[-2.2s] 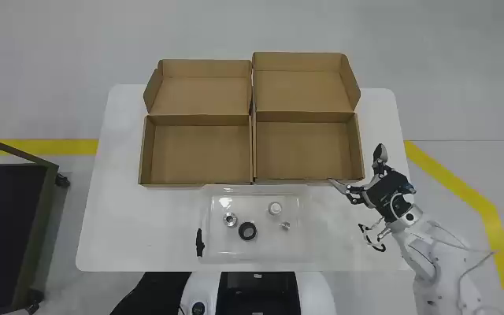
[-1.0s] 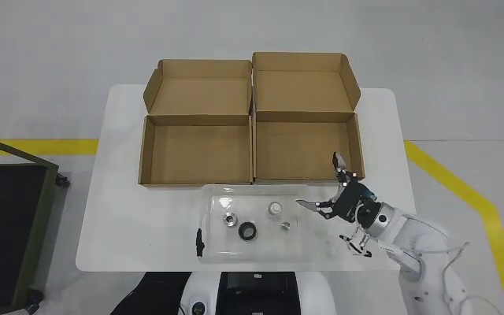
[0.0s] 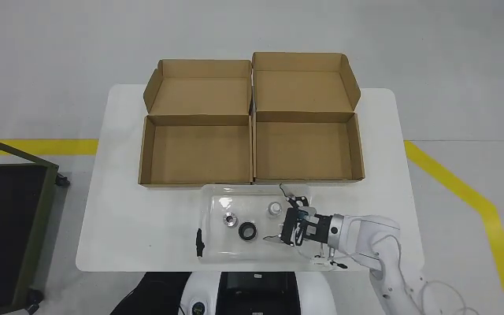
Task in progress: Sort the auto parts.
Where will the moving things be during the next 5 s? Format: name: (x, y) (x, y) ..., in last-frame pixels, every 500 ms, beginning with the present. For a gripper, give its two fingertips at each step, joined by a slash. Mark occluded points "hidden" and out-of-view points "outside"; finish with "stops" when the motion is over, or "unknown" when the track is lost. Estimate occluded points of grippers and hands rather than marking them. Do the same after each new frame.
white spray bottle: (275, 209) (275, 209) (275, 209) (270, 204) (257, 192) (257, 172) (269, 153) (271, 149) stops
robot's right gripper: (264, 241)/(279, 187) (266, 236)/(279, 192) (268, 216)/(273, 200) (269, 213)/(272, 198) (251, 211)/(255, 194) (249, 182)/(256, 163) (277, 153)/(286, 134) (284, 144)/(294, 127) (277, 138)/(287, 126) (267, 146)/(275, 137) (267, 149)/(274, 140)

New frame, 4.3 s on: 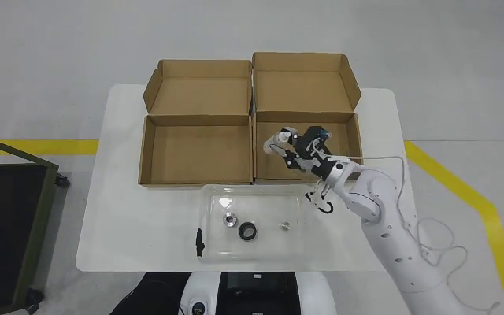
small vial with silver cap: (285, 226) (285, 226) (285, 226) (285, 226) (285, 226) (285, 226) (285, 226) (285, 226) (285, 226) (275, 211) (264, 195)
robot's right gripper: (271, 143)/(279, 133) (267, 148)/(274, 139) (262, 158)/(281, 133) (260, 170)/(285, 123) (272, 215)/(289, 157) (282, 243)/(289, 187) (281, 241)/(283, 202) (281, 241)/(280, 209) (283, 235)/(282, 213) (279, 227)/(279, 220) (265, 217)/(265, 208)

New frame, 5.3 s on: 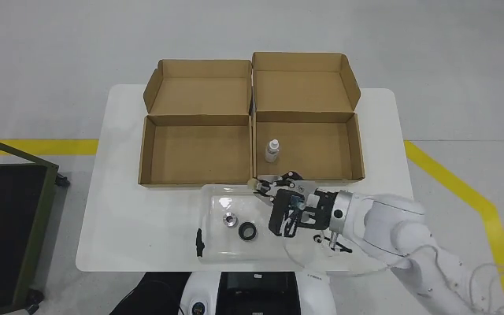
small vial with silver cap: (258, 186) (258, 178) (261, 172) (275, 157) hidden hidden hidden hidden hidden (296, 151) (296, 151)
robot's right gripper: (255, 189)/(258, 180) (254, 183)/(257, 172) (261, 179)/(265, 167) (276, 161)/(280, 152) (297, 146)/(301, 139) (296, 149)/(299, 143) (292, 153)/(295, 147) (284, 159)/(303, 120) (272, 190)/(288, 136) (259, 235)/(263, 178) (251, 250)/(249, 194)

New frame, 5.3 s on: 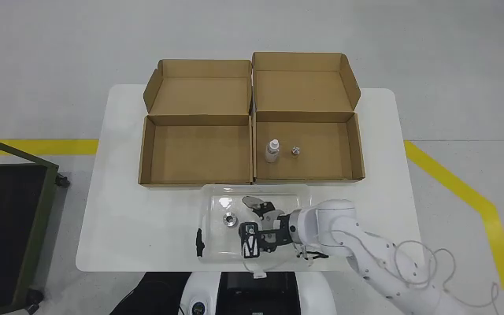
black cylindrical bushing: (247, 231) hidden hidden hidden (244, 215) (246, 192) (249, 169) (246, 165) (234, 167) (229, 157) (228, 158)
robot's right gripper: (249, 253)/(246, 199) (248, 253)/(244, 205) (242, 243)/(240, 217) (241, 236)/(239, 213) (240, 228)/(241, 203) (241, 206)/(244, 177) (245, 180)/(251, 145) (245, 183)/(250, 144) (228, 182)/(231, 150) (221, 169)/(225, 145) (221, 169)/(225, 149)

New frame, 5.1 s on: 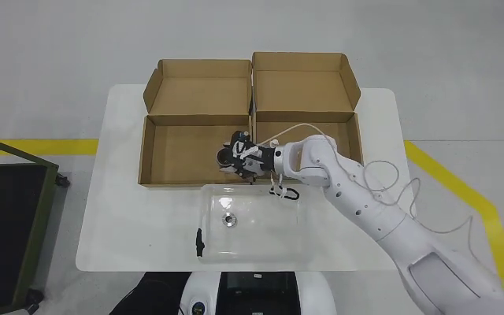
silver metal sleeve: (229, 220) (229, 220) (229, 220) (229, 220) (229, 220) hidden hidden hidden (217, 203) (220, 187) (223, 172)
robot's right gripper: (221, 169)/(226, 149) (223, 169)/(228, 151) (223, 173)/(229, 151) (215, 168)/(224, 131) (221, 229)/(222, 173) (227, 246)/(225, 196) (226, 239)/(225, 203) (225, 226)/(224, 213) (217, 221)/(217, 206) (210, 195)/(213, 177) (226, 176)/(232, 153)

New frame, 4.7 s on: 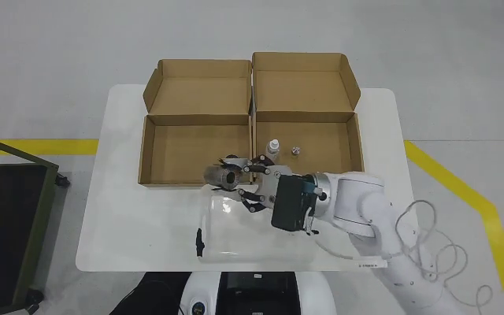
silver metal sleeve: (221, 176) (224, 169) (226, 161) (211, 158) (205, 159) hidden hidden hidden (208, 162) stops
robot's right gripper: (214, 186)/(219, 165) (233, 170)/(240, 147) (227, 165)/(234, 144) (202, 164)/(206, 149) (198, 162)/(201, 149) (199, 166)/(201, 154) (200, 166)/(201, 155) (199, 170)/(201, 148) (184, 160)/(194, 118) (226, 150)/(257, 99) (277, 153)/(321, 113)

